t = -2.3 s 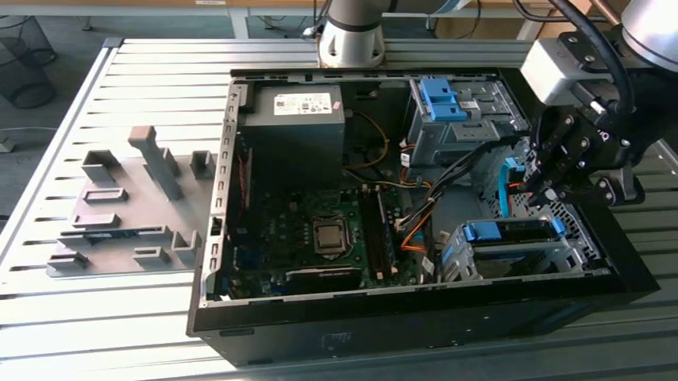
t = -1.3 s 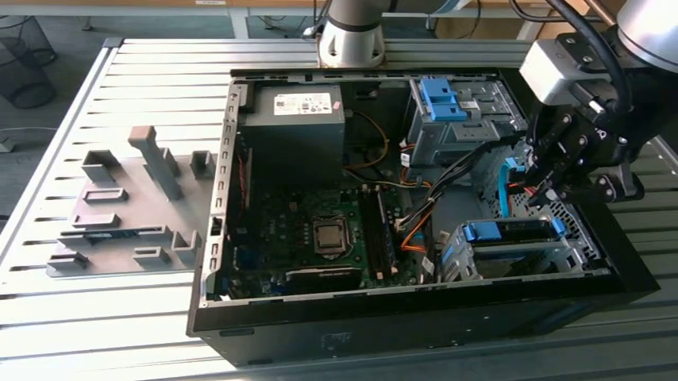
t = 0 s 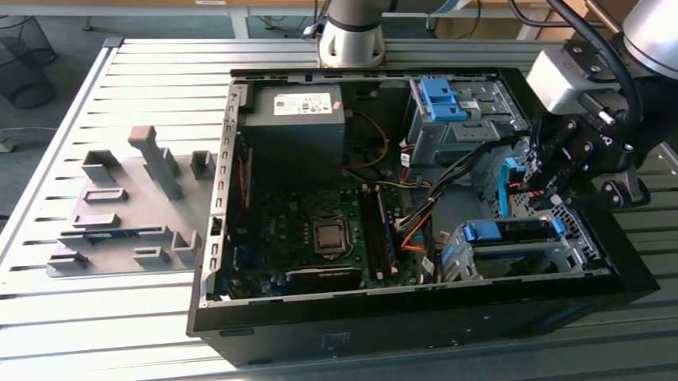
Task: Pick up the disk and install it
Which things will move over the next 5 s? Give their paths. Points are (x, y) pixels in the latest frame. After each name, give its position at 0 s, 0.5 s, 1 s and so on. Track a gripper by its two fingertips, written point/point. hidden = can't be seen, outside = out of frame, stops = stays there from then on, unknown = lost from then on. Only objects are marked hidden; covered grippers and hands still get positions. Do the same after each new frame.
gripper: (532, 190)/(542, 206) (531, 192)/(540, 208) (530, 194)/(539, 209) (531, 197)/(537, 206) (532, 197)/(537, 205) (534, 198)/(537, 203) (534, 197)/(537, 202) (534, 198)/(537, 202) (530, 198)/(532, 203) (527, 198)/(529, 203) (524, 198)/(526, 203)

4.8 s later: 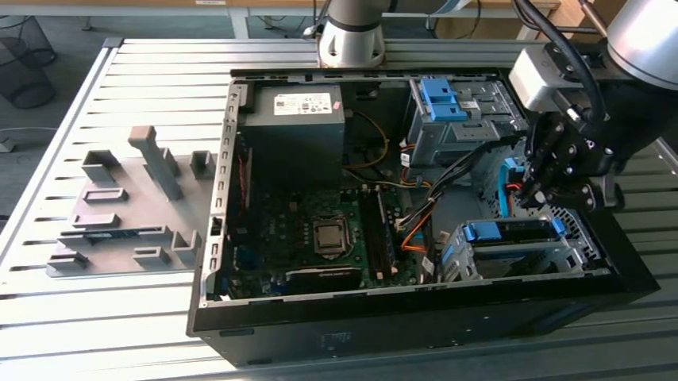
gripper: (526, 198)/(528, 203) (523, 198)/(525, 203) (524, 199)/(526, 204) (525, 202)/(527, 207) (528, 203)/(530, 208) (530, 209)/(532, 214) (529, 210)/(531, 215) stops

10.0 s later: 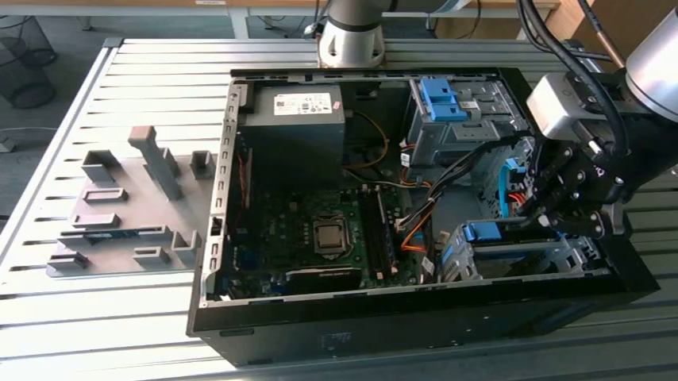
gripper: (527, 217)/(530, 224) (528, 213)/(532, 224) (531, 210)/(535, 221) (532, 212)/(534, 217) (533, 214)/(534, 215) (533, 214)/(534, 215) (533, 214)/(534, 215) (533, 214)/(534, 215) (538, 209)/(538, 210) (539, 205)/(540, 206) (536, 203)/(536, 203)

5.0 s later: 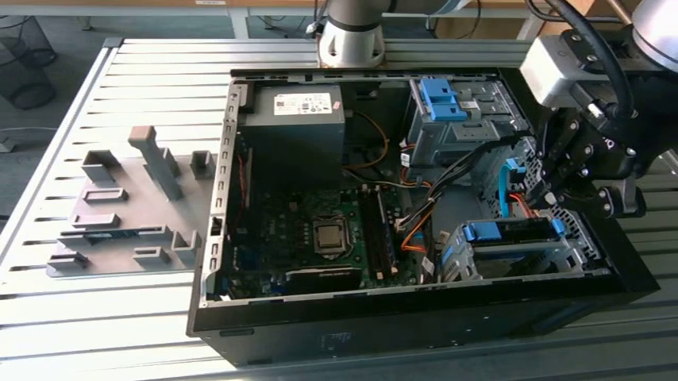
gripper: (536, 203)/(536, 203) (538, 196)/(538, 196) (537, 188)/(538, 189) (534, 181)/(534, 181) (529, 174)/(529, 175) (525, 170)/(525, 170) (524, 169)/(524, 170) (519, 167)/(521, 173) (518, 167)/(520, 173) (515, 164)/(520, 176) (513, 164)/(517, 176)

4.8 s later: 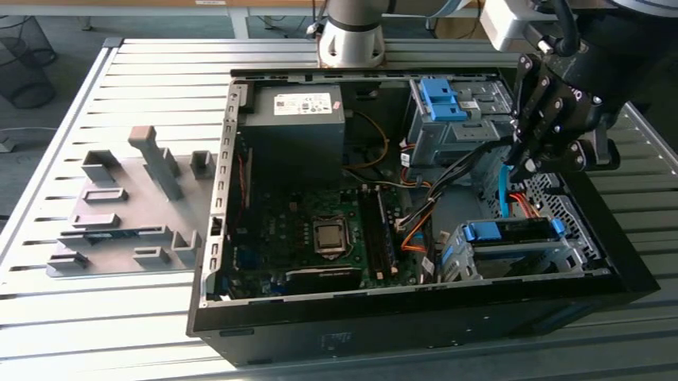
gripper: (514, 164)/(519, 176) (511, 165)/(516, 177) (509, 167)/(514, 178) (510, 172)/(512, 177) (511, 173)/(513, 178) (513, 175)/(515, 179) (513, 176)/(515, 181) (517, 184)/(519, 188) (517, 193)/(519, 198) stops

